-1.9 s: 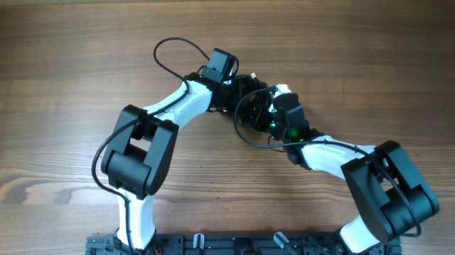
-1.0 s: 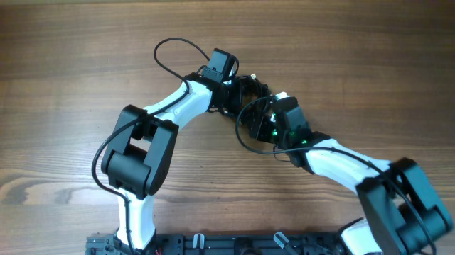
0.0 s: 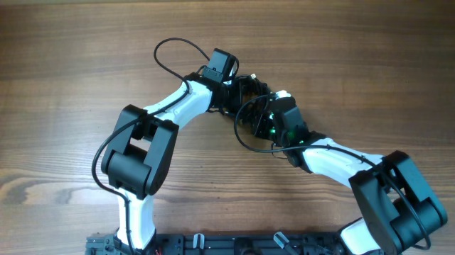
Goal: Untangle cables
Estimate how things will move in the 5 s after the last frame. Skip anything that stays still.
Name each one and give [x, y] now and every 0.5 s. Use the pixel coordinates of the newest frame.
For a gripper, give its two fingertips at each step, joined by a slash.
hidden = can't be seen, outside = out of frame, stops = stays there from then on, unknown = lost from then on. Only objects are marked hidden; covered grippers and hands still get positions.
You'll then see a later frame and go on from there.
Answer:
robot's right gripper: [251, 117]/[260, 120] [255, 113]/[262, 115] [252, 118]/[257, 120] [253, 116]/[257, 117] [256, 111]/[259, 112] [243, 110]/[250, 110] [240, 107]/[264, 107] [249, 115]/[259, 116] stops

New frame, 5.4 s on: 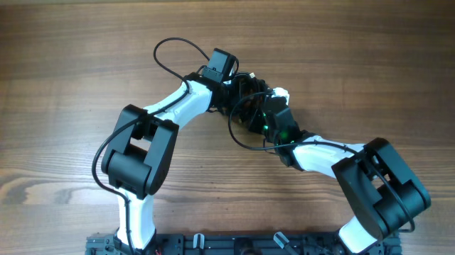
black tangled cable bundle: [246, 98] [250, 102] [243, 104] [231, 103] [228, 103] [230, 103] [230, 103] [231, 99] [238, 103] [240, 105] [250, 123]
robot's left gripper: [235, 98]/[238, 98] [245, 104]/[247, 104] [233, 102]/[234, 102] [218, 100]/[238, 93] [216, 97]/[239, 90] [223, 89]/[223, 89] [219, 89]/[220, 88] [219, 89]/[220, 88] [212, 90]/[213, 90] [200, 91]/[207, 89] [200, 91]/[207, 88]
robot's right gripper: [251, 111]/[252, 111] [266, 112]/[267, 112] [250, 118]/[250, 118] [245, 124]/[248, 126] [239, 125]/[256, 132] [242, 117]/[258, 122] [247, 111]/[255, 112] [248, 105]/[248, 105] [250, 92]/[250, 92] [252, 91]/[253, 91] [249, 98]/[260, 101]

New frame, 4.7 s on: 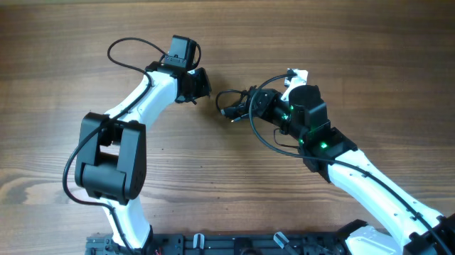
black tangled cable bundle: [240, 105] [257, 135] [256, 138] [246, 143] [244, 142] [243, 139] [240, 123] [240, 115] stops
robot's left gripper: [200, 91]/[207, 88] [200, 91]/[207, 88] [199, 91]/[208, 88] [198, 92]/[208, 88] [211, 96]/[222, 93] [212, 97]/[225, 93] [212, 96]/[225, 93] [212, 98]/[235, 93] [220, 99]/[240, 96] [220, 98]/[240, 96] [227, 98]/[231, 97]
robot's right gripper: [252, 91]/[253, 92] [246, 100]/[264, 105] [237, 138]/[255, 147] [230, 125]/[252, 136] [260, 139]/[284, 154] [249, 152]/[260, 158] [254, 122]/[254, 122] [251, 107]/[268, 118] [259, 131]/[265, 134] [259, 137]/[267, 141] [250, 121]/[257, 123]

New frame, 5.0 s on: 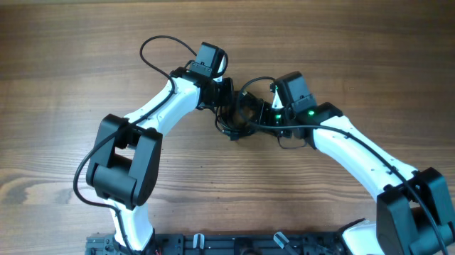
black tangled cable bundle: [240, 115] [240, 115] [238, 113] [236, 109] [235, 107] [235, 107] [235, 107] [232, 111] [227, 118] [217, 125] [210, 131]
robot's left gripper: [227, 98]/[231, 97] [227, 98]/[231, 97] [226, 98]/[232, 97] [226, 98]/[232, 97] [223, 95]/[228, 95] [223, 98]/[228, 98] [226, 98]/[230, 97] [215, 95]/[220, 94] [210, 93]/[214, 92] stops
robot's right gripper: [250, 121]/[257, 123] [251, 133]/[258, 135] [253, 129]/[259, 131] [250, 120]/[256, 122] [249, 111]/[249, 111] [243, 100]/[244, 100] [248, 92]/[248, 92] [250, 104]/[250, 104] [240, 115]/[240, 115] [227, 125]/[228, 125] [226, 128]/[226, 128]

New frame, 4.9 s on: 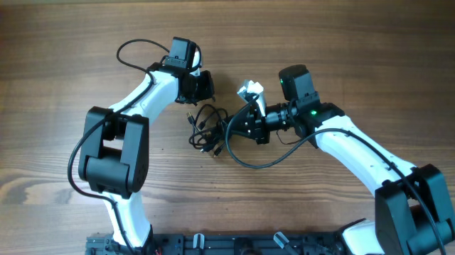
black tangled cable bundle: [210, 130] [210, 135] [211, 135] [214, 131] [214, 125] [213, 123] [208, 131] [208, 129] [213, 118] [219, 115] [225, 114]
robot's left gripper: [210, 93]/[214, 92] [209, 93]/[214, 92] [209, 93]/[214, 92] [209, 93]/[214, 92] [203, 92]/[206, 91] [202, 92]/[207, 91] [197, 90]/[201, 88] [194, 90]/[197, 89] stops
robot's right gripper: [226, 128]/[226, 128] [227, 135]/[227, 135] [227, 135]/[227, 134] [228, 128]/[228, 128] [228, 117]/[228, 117] [225, 121]/[226, 121] [224, 128]/[224, 128] [224, 126]/[224, 125] [225, 110]/[225, 110] [230, 102]/[230, 102] [232, 100]/[233, 101]

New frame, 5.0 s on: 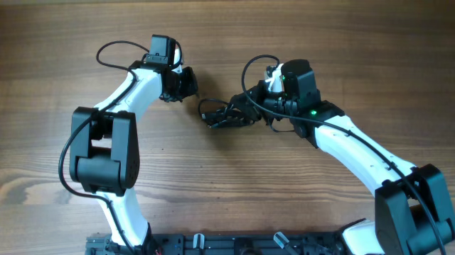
black tangled cable bundle: [225, 114] [229, 112] [236, 108] [240, 106] [240, 106] [240, 106] [241, 104] [240, 96] [238, 97] [235, 98] [234, 100]
robot's left gripper: [193, 90]/[197, 89] [194, 90]/[197, 89] [194, 90]/[194, 90] [189, 105]/[204, 99] [204, 111]/[221, 111] [204, 112]/[223, 112] [204, 110]/[224, 110] [210, 104]/[224, 106] [223, 96]/[230, 99] [212, 86]/[224, 88] [205, 89]/[210, 75]
robot's right gripper: [232, 100]/[233, 101] [235, 100]/[235, 100] [244, 95]/[244, 95] [252, 89]/[253, 89] [253, 89]/[253, 89] [253, 89]/[253, 89] [252, 88]/[252, 88] [249, 84]/[249, 84] [246, 84]/[246, 84] [242, 88]/[242, 88] [240, 87]/[240, 87]

